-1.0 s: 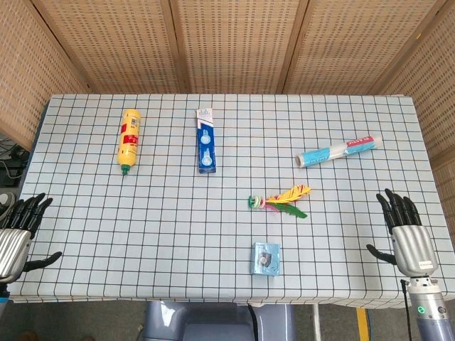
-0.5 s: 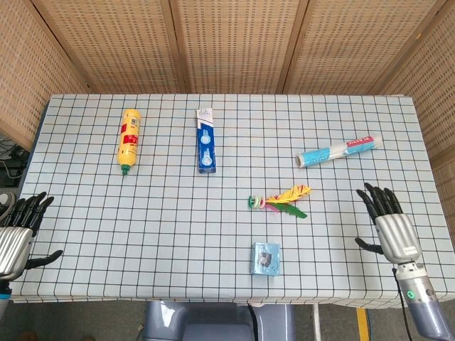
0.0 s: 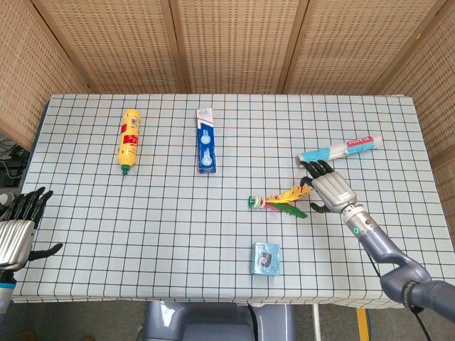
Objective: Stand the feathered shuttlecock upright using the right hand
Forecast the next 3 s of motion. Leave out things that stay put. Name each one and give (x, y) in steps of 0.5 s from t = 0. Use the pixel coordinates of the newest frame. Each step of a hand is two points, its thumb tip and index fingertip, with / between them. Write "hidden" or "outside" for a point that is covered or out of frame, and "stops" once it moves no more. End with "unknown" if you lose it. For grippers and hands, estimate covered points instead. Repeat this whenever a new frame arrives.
colorful feathered shuttlecock: (279, 202) (279, 202) (278, 205) (276, 205) (269, 206) (250, 201) (246, 200)
right robot hand: (311, 204)/(301, 184) (303, 202)/(294, 187) (306, 199)/(298, 187) (298, 200)/(292, 190) (284, 200)/(278, 190) (252, 196)/(246, 188) (242, 194)/(229, 175)

